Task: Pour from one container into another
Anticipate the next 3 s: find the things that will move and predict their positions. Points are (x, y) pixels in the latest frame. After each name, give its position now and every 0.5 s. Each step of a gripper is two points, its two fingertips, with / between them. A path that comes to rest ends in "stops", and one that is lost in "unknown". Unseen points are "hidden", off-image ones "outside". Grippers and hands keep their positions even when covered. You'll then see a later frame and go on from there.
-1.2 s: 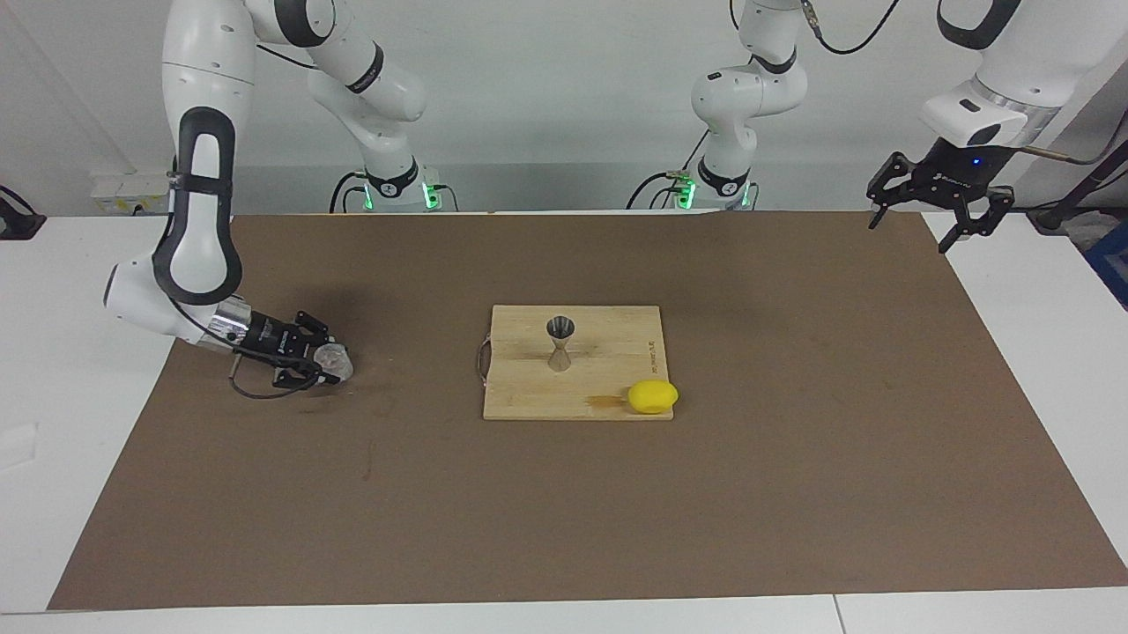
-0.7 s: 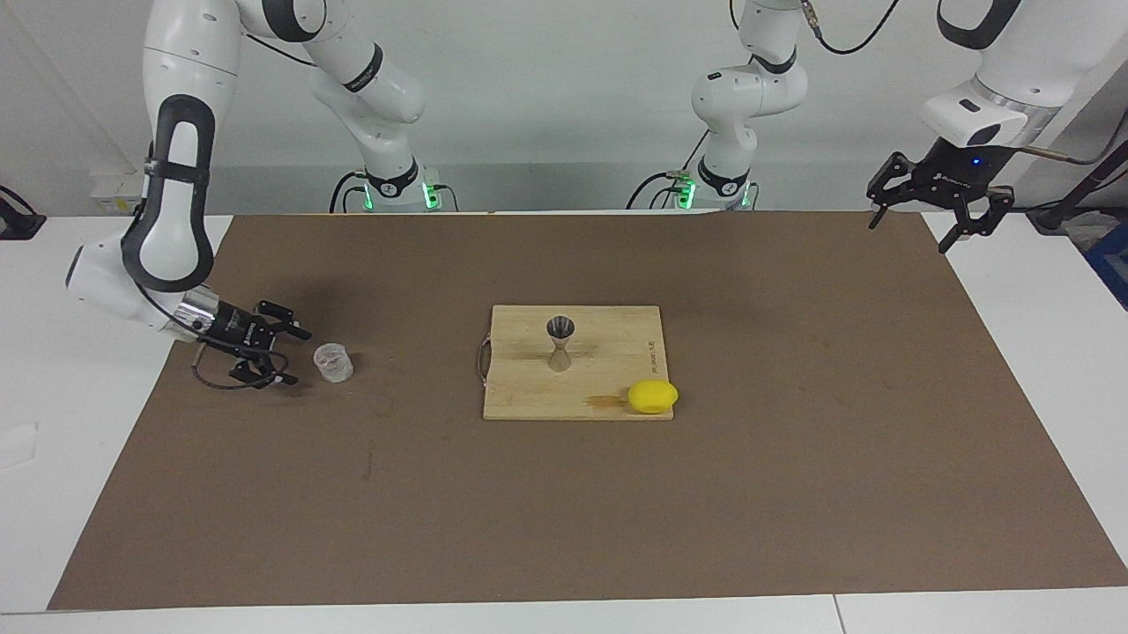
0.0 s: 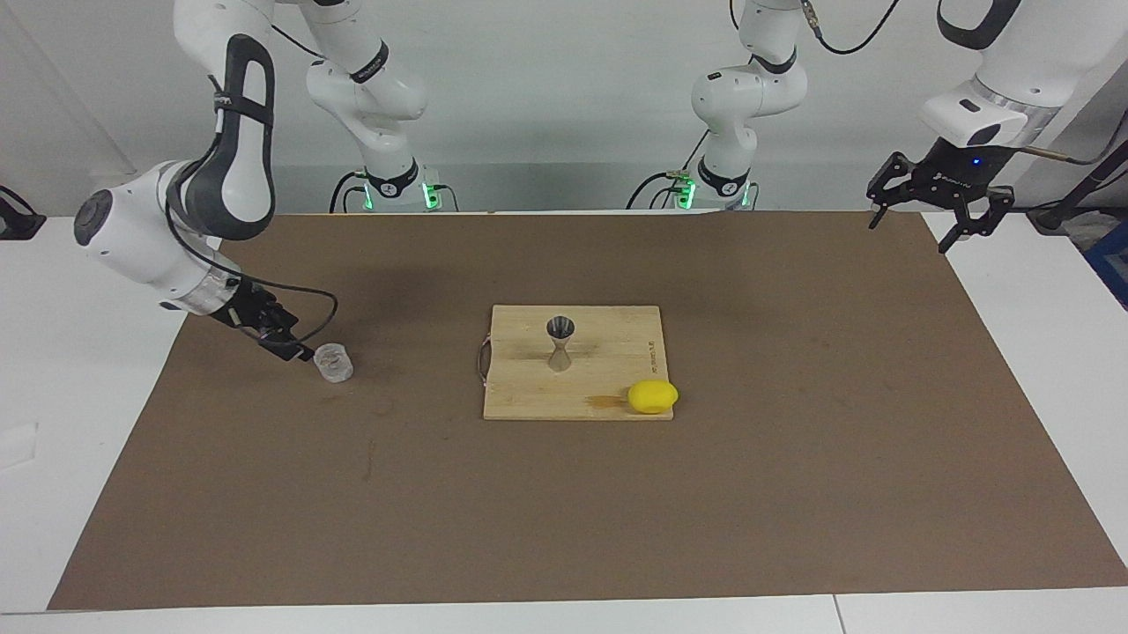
robot's right gripper: (294, 325)/(309, 356) (305, 316)/(351, 332) (282, 283)/(340, 290) (266, 256)/(327, 262) stops

